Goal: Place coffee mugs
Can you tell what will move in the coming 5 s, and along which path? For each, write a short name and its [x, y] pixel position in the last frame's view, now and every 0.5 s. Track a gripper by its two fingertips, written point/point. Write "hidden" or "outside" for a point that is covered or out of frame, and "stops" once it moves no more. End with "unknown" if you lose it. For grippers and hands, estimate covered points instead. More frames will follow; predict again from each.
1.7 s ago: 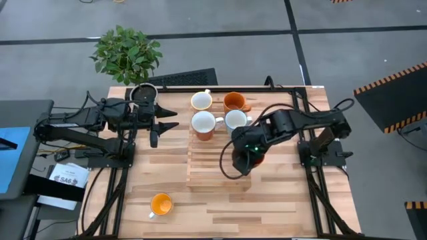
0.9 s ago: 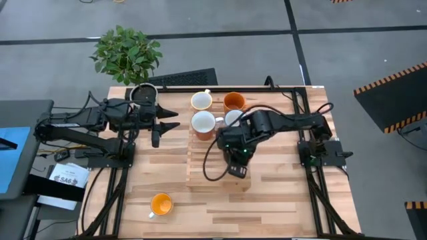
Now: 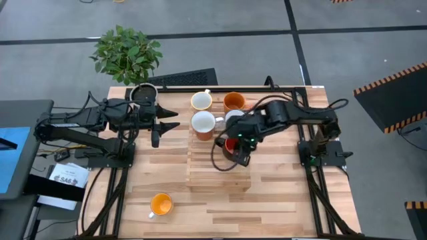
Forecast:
yellow mug with white handle: [161, 205] [161, 205] [161, 205] [161, 205] [161, 205] [161, 205] [161, 205] [157, 197] [161, 177] [190, 157] [200, 151]
robot's left gripper: [179, 114]/[180, 122] [179, 114]/[180, 122] [182, 124]/[181, 133] [185, 130]/[183, 139] [165, 183]/[163, 190] [161, 189]/[161, 197] [161, 191]/[161, 198] [162, 188]/[162, 188] [157, 159]/[157, 159] [190, 141]/[190, 141] [198, 140]/[198, 140]
robot's right gripper: [235, 153]/[238, 146] [257, 139]/[260, 133] [265, 136]/[269, 132] [264, 137]/[267, 133] [264, 138]/[267, 134] [265, 138]/[268, 134] [265, 138]/[269, 133] [265, 138]/[269, 133] [265, 138]/[269, 133] [262, 140]/[266, 135] [260, 142]/[264, 137]

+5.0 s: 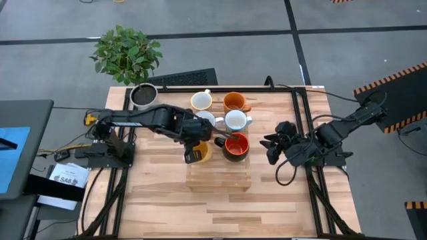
robot's left gripper: [198, 140]/[198, 140] [201, 141]/[201, 141] [201, 137]/[202, 138] [201, 135]/[202, 141] [202, 137]/[203, 139] [202, 141]/[202, 141] [199, 141]/[199, 142] [203, 136]/[203, 142] [195, 118]/[197, 124] [183, 120]/[183, 120] [179, 130]/[179, 130]
robot's right gripper: [260, 142]/[264, 137] [260, 142]/[264, 138] [260, 142]/[264, 138] [259, 142]/[263, 138] [259, 142]/[263, 138] [259, 142]/[263, 138] [259, 142]/[263, 138] [259, 142]/[263, 138] [259, 141]/[263, 137] [256, 137]/[260, 132] [256, 131]/[257, 129]

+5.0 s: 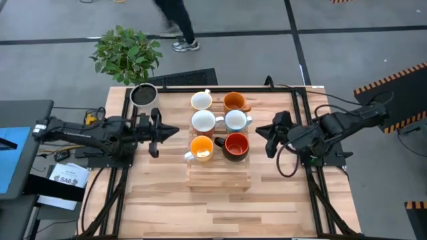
robot's left gripper: [179, 130]/[179, 130] [167, 132]/[167, 132] [164, 136]/[164, 136] [166, 139]/[166, 139] [167, 139]/[167, 139] stops
robot's right gripper: [256, 131]/[257, 129] [257, 135]/[257, 135] [258, 138]/[258, 138] [261, 138]/[261, 138] [268, 137]/[268, 137] [268, 139]/[268, 138] [272, 134]/[272, 134] [268, 140]/[268, 140] stops

